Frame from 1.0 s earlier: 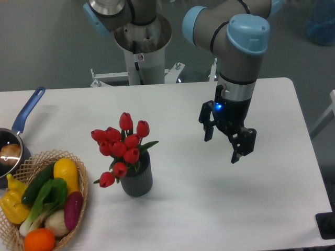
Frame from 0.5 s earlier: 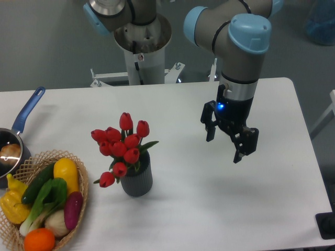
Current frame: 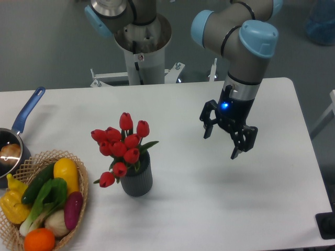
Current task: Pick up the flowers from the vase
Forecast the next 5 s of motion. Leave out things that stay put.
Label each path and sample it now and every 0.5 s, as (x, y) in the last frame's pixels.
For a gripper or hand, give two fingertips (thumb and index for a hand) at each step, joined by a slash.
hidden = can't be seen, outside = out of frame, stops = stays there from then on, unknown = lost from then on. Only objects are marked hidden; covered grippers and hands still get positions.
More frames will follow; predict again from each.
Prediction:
gripper: (233, 156)/(208, 137) (214, 160)/(189, 141) (193, 156)/(170, 136) (174, 158)/(150, 135) (157, 160)/(135, 136) (147, 163)/(127, 138) (143, 166)/(125, 140) (142, 168)/(124, 142) (138, 168)/(120, 142) (136, 167)/(121, 145) (134, 166)/(122, 147)

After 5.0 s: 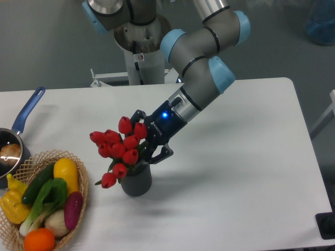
red tulip bouquet: (121, 151) (121, 152) (120, 151) (125, 148) (126, 143) (126, 137) (132, 131) (147, 123) (164, 114) (187, 105) (216, 101)
dark grey ribbed vase: (135, 173) (135, 173) (133, 172) (133, 171) (132, 170) (132, 170) (132, 170) (131, 170) (131, 170) (128, 168) (120, 163)
human hand: outside outside outside outside outside outside outside (122, 205)/(153, 190) (122, 198)/(153, 182) (115, 202)/(146, 185) (107, 206)/(135, 187)
gripper: (134, 166)/(122, 147) (131, 164)/(122, 150) (128, 164)/(119, 150) (134, 162)/(124, 148) (135, 156)/(124, 143) (131, 152)/(121, 138) (138, 147)/(126, 133) (150, 140)/(136, 125) (165, 132)/(150, 117) (184, 122)/(168, 106) (215, 114)/(197, 100)

